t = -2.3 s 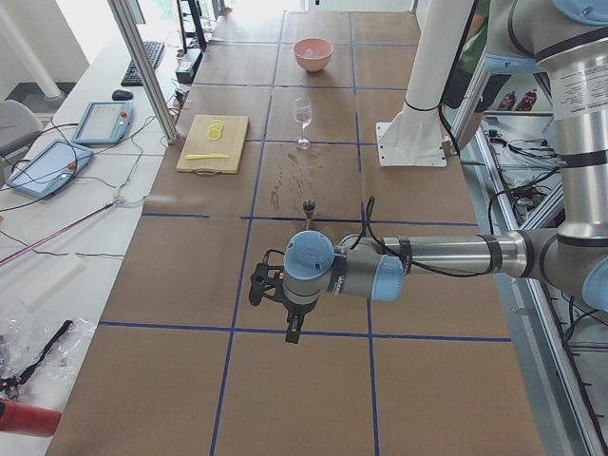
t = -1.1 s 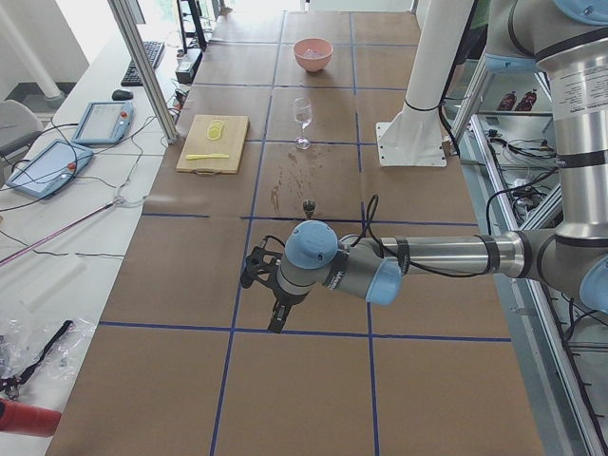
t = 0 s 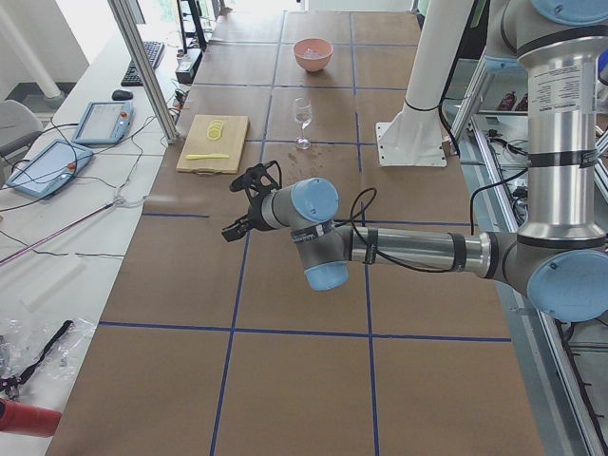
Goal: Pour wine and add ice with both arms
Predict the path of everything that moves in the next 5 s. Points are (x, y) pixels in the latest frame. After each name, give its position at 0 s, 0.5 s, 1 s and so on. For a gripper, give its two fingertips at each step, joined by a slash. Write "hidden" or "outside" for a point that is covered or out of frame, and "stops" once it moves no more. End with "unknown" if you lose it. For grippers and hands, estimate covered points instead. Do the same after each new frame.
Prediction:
robot's left gripper: (226, 232)/(252, 213) (242, 191)/(261, 173) (261, 190)/(276, 173) (285, 198)/(297, 180) (299, 211)/(308, 192) (303, 219)/(311, 200) (305, 223)/(312, 206) (305, 225)/(311, 208) (304, 223)/(310, 210) stops

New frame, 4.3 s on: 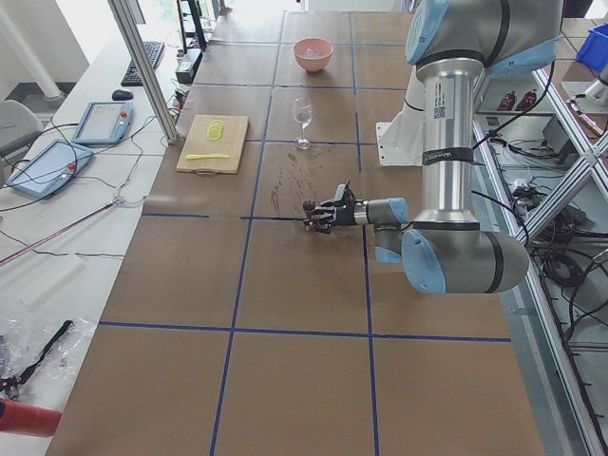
steel jigger: (309, 215) (309, 215) (309, 214) (308, 212) (308, 201) (308, 186) (298, 164) (295, 144) (293, 123) (291, 114) (289, 110)
robot's left gripper: (304, 223)/(308, 213) (304, 222)/(308, 213) (304, 221)/(308, 212) (305, 217)/(307, 212) (305, 209)/(306, 205) (302, 186)/(304, 183) (293, 167)/(296, 164) (289, 144)/(292, 142) (289, 125)/(291, 123) (287, 118)/(290, 117) (285, 112)/(287, 113)

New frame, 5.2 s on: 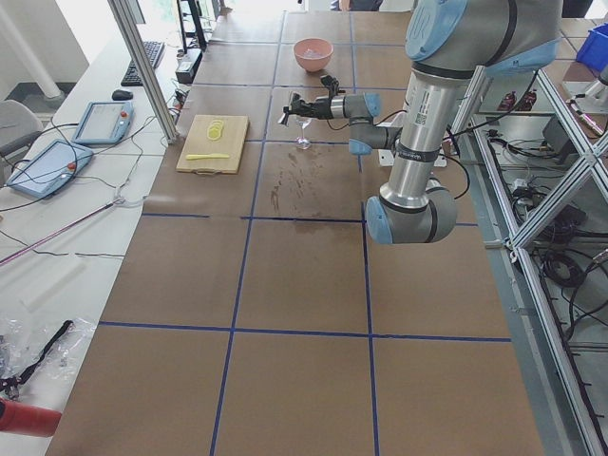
steel jigger: (289, 109) (289, 108) (290, 106) (290, 104) (290, 103) (291, 102) (291, 98) (292, 94) (281, 107) (274, 131) (274, 166)
robot's left gripper: (284, 111)/(287, 112) (285, 109)/(287, 112) (285, 104)/(287, 107) (286, 102)/(288, 106) (287, 101)/(288, 106) (287, 100)/(288, 105) (289, 96)/(291, 101) (288, 90)/(290, 94) (278, 101)/(280, 105) (266, 130)/(269, 134) (269, 169)/(273, 171)

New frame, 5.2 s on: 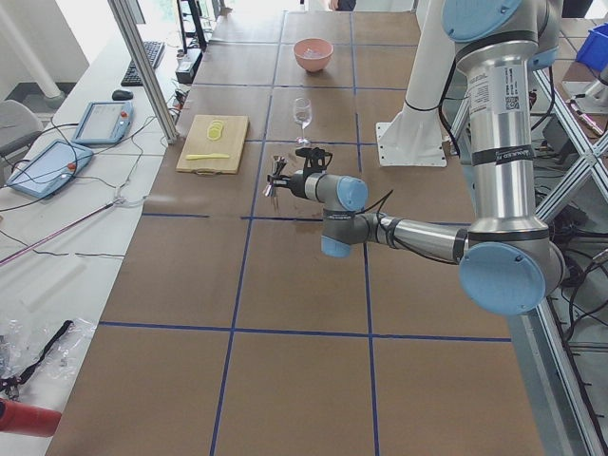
steel jigger: (275, 177) (276, 192) (283, 198) (291, 204) (298, 210) (304, 212) (309, 214) (313, 216) stops
robot's left gripper: (269, 178)/(274, 178) (272, 199)/(277, 196) (278, 205)/(282, 201) (285, 210)/(289, 206) (297, 216)/(300, 212) (304, 220)/(307, 216) (308, 219)/(311, 215) (310, 219)/(313, 215) (310, 219)/(313, 214) (306, 223)/(317, 207) (301, 213)/(312, 194)

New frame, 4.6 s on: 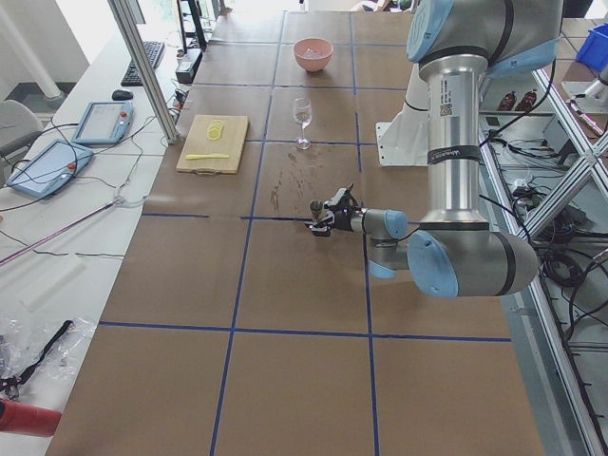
robot's left gripper: (305, 222)/(317, 204) (300, 211)/(311, 192) (297, 199)/(310, 181) (269, 211)/(285, 195) (226, 244)/(246, 229) (211, 281)/(235, 261) (244, 340)/(259, 310) (279, 338)/(287, 303) (284, 328)/(291, 294) (279, 323)/(287, 290) (276, 322)/(285, 288)
robot's right gripper: (302, 7)/(299, 1) (302, 7)/(299, 1) (302, 7)/(299, 1) (302, 7)/(299, 1) (302, 7)/(299, 1) (302, 7)/(299, 1) (302, 7)/(299, 1) (302, 7)/(299, 1) (300, 14)/(298, 8) (304, 32)/(301, 26) (311, 46)/(306, 39)

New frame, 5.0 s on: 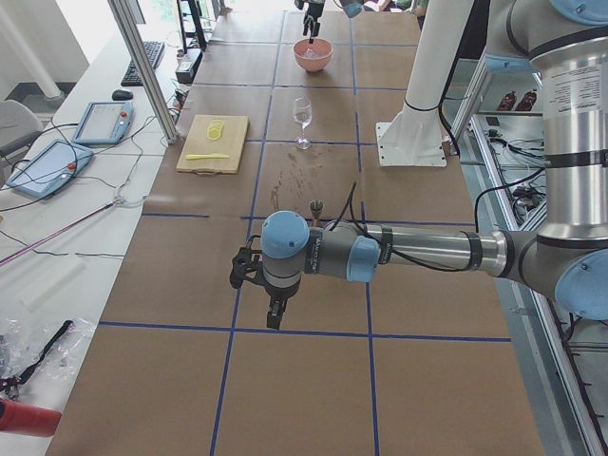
clear ice cube: (312, 53) (312, 53) (312, 53) (311, 53) (311, 53) (309, 56) (306, 63) (303, 71) (303, 83) (305, 97) (304, 105)
robot's right gripper: (311, 47)/(306, 39) (315, 55)/(309, 47) (315, 58)/(310, 52) (315, 59)/(311, 53) (313, 58)/(312, 56) (310, 52)/(308, 50) (300, 47)/(298, 45) (298, 62)/(298, 60) (302, 86)/(301, 83) (304, 96)/(303, 93) (304, 100)/(303, 96)

